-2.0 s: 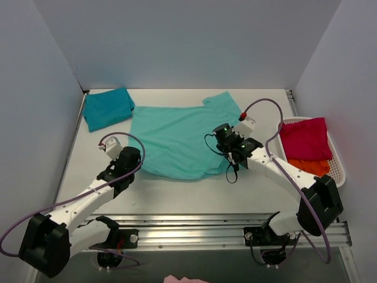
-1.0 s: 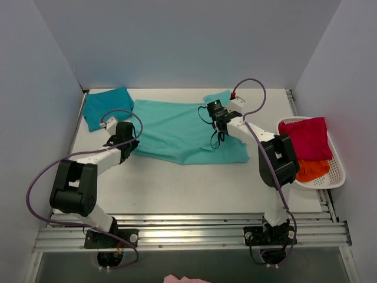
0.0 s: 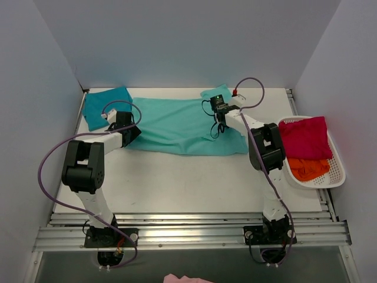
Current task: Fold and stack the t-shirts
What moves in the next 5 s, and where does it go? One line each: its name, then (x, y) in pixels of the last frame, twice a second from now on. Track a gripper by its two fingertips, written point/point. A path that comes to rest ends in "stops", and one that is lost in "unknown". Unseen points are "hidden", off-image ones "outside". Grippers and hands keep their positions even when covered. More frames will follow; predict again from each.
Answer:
robot's left gripper: (128, 141)/(137, 133) (121, 144)/(133, 133) (108, 141)/(121, 127) (109, 147)/(121, 133) (110, 147)/(123, 133) (110, 146)/(123, 133) (110, 146)/(123, 133) (110, 146)/(123, 132) (111, 147)/(124, 133) (110, 146)/(123, 133) (119, 129)/(133, 118)
robot's right gripper: (225, 122)/(226, 122) (220, 117)/(232, 126) (222, 111)/(235, 120) (212, 123)/(224, 131) (208, 133)/(219, 140) (208, 135)/(219, 142) (208, 130)/(216, 136) (210, 132)/(212, 133) (204, 119)/(209, 123) (210, 111)/(218, 116) (231, 93)/(243, 102)

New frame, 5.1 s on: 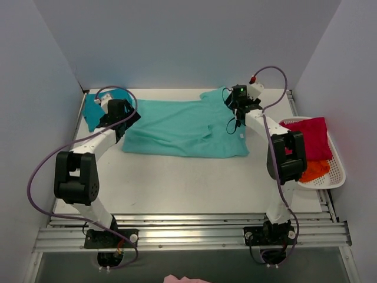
turquoise t-shirt: (187, 126) (187, 126) (187, 126) (187, 126) (188, 129) (191, 138) (194, 146) (196, 150) stops
robot's left gripper: (121, 126)/(136, 115) (128, 155)/(142, 143) (125, 166)/(138, 152) (128, 155)/(136, 146) (132, 152)/(132, 152) (132, 160)/(132, 160) (134, 172)/(134, 172) (122, 177)/(136, 163) (122, 130)/(136, 119) (131, 121)/(145, 113) (134, 121)/(148, 113)
robot's right gripper: (231, 100)/(243, 108) (235, 135)/(246, 144) (235, 150)/(246, 159) (233, 149)/(241, 156) (239, 153)/(240, 153) (246, 157)/(247, 158) (253, 167)/(254, 169) (253, 154)/(267, 171) (225, 104)/(241, 116) (228, 95)/(243, 105) (226, 100)/(239, 108)

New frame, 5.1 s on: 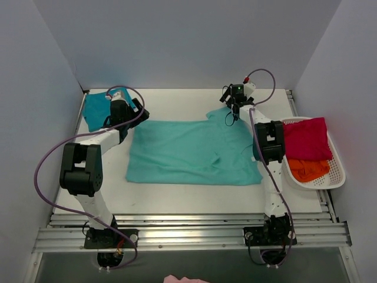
robot's left gripper: (134, 120)/(148, 112) (134, 121)/(148, 113) (134, 121)/(148, 113) (129, 124)/(143, 116) (131, 125)/(142, 117) (135, 121)/(142, 115) (140, 119)/(140, 119) (140, 120)/(140, 120) (137, 118)/(137, 118) (134, 124)/(134, 124) (129, 132)/(129, 132)
robot's right gripper: (225, 99)/(238, 108) (226, 102)/(232, 106) (230, 105)/(231, 105) (231, 105)/(231, 105) (233, 105)/(233, 106) (233, 105)/(233, 105) (233, 105)/(233, 105) (235, 110)/(235, 110) (236, 106)/(237, 107) (237, 109)/(237, 110) (238, 117)/(239, 118)

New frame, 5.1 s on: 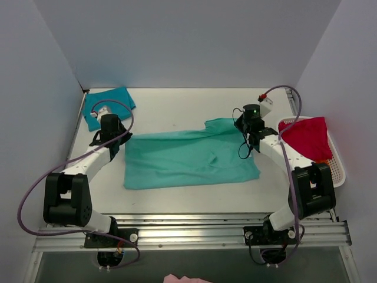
turquoise t-shirt: (194, 157) (192, 161) (189, 164) (189, 164) (189, 164) (188, 163) (181, 158) (177, 147) (181, 137) stops
robot's left gripper: (128, 133)/(128, 133) (127, 144)/(127, 144) (116, 168)/(130, 155) (110, 154)/(125, 141) (123, 143)/(138, 132) (129, 137)/(144, 127) (126, 135)/(140, 124) (125, 134)/(138, 123) (125, 134)/(138, 123) (126, 134)/(139, 123) (125, 138)/(139, 127)
robot's right gripper: (239, 120)/(239, 120) (243, 136)/(243, 136) (239, 152)/(253, 162) (234, 144)/(250, 157) (236, 146)/(252, 159) (238, 156)/(251, 167) (238, 151)/(239, 151) (212, 98)/(219, 103) (229, 96)/(245, 108) (193, 152)/(209, 162) (166, 172)/(183, 179)

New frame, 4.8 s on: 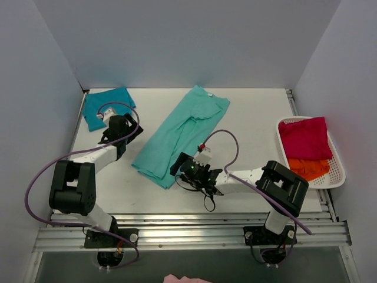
turquoise t-shirt: (181, 137) (180, 137) (180, 137) (190, 137) (201, 137) (201, 137) (201, 137) (200, 143) (197, 140) (195, 131) (193, 128)
robot's left gripper: (125, 138)/(139, 127) (125, 138)/(139, 127) (125, 139)/(139, 128) (131, 142)/(145, 132) (152, 155)/(169, 149) (166, 178)/(183, 174) (181, 175)/(185, 174) (181, 182)/(181, 182) (176, 178)/(176, 178) (172, 153)/(172, 153) (170, 139)/(170, 139)
robot's right gripper: (172, 168)/(189, 175) (154, 173)/(168, 179) (168, 182)/(169, 182) (216, 164)/(221, 168) (221, 169)/(236, 180) (219, 179)/(229, 185) (218, 179)/(220, 181) (224, 182)/(224, 182) (220, 177)/(221, 178) (213, 154)/(214, 155) (212, 141)/(213, 141)

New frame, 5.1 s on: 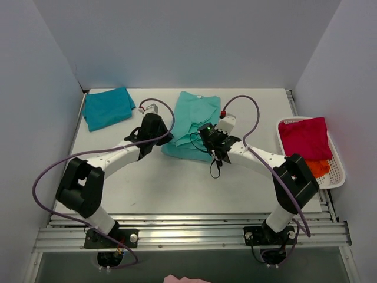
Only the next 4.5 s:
robot's left gripper: (172, 135)/(172, 135) (177, 120)/(184, 117) (163, 108)/(174, 100) (154, 98)/(165, 90) (153, 116)/(164, 108) (152, 119)/(162, 110) stops
robot's right gripper: (212, 140)/(213, 140) (209, 120)/(223, 129) (213, 104)/(230, 114) (193, 119)/(194, 119) (192, 137)/(193, 137) (196, 132)/(197, 133) (204, 104)/(205, 104) (190, 120)/(190, 120) (189, 134)/(189, 134) (190, 131)/(190, 132)

